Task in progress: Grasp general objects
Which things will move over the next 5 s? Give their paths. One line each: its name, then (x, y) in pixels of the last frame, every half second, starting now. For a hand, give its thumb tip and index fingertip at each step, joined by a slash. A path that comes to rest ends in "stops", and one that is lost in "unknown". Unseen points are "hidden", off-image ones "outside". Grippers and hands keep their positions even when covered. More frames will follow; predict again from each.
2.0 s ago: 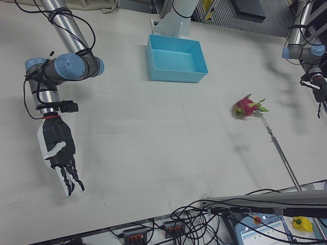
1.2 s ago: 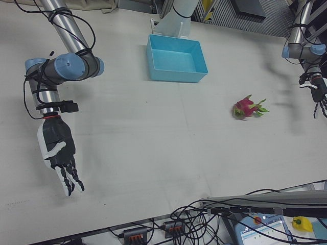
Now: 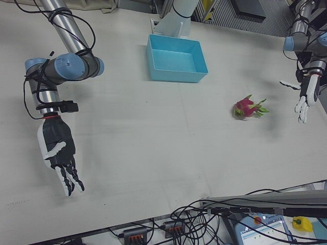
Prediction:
right robot hand: (280, 82)/(296, 112) (277, 82)/(290, 112) (275, 82)/(284, 113) (271, 85)/(278, 113) (266, 91)/(272, 112) (261, 91)/(266, 112) (256, 90)/(260, 112) (251, 89)/(254, 112) (248, 91)/(251, 114) (245, 92)/(248, 116) (243, 93)/(246, 117)

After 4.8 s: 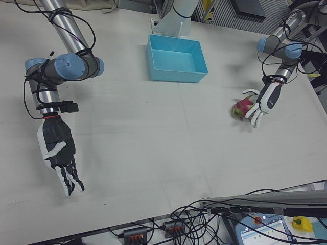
pink dragon fruit: (246, 108) (245, 109) (245, 109) (244, 109) (243, 109) (243, 108) (244, 108) (244, 106) (244, 102) (245, 97) (247, 88)
right robot hand: (243, 92)/(246, 117) (243, 95)/(245, 117) (243, 96)/(244, 117) (241, 96)/(243, 117) (241, 96)/(243, 117) (242, 97)/(242, 117) (243, 97)/(241, 117) (243, 96)/(240, 115) (242, 93)/(239, 112) (243, 89)/(239, 108) (248, 80)/(241, 99)

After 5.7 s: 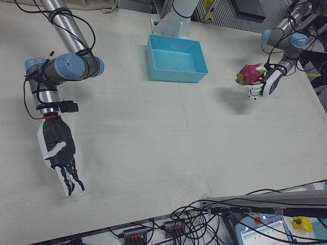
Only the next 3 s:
pink dragon fruit: (250, 75) (234, 65) (218, 55) (209, 51) (199, 49) (193, 54) (187, 60)
right robot hand: (256, 69)/(245, 86) (242, 58)/(227, 74) (229, 47)/(209, 62) (218, 44)/(200, 58) (207, 42)/(190, 53) (205, 38)/(187, 54) (203, 34)/(185, 55)

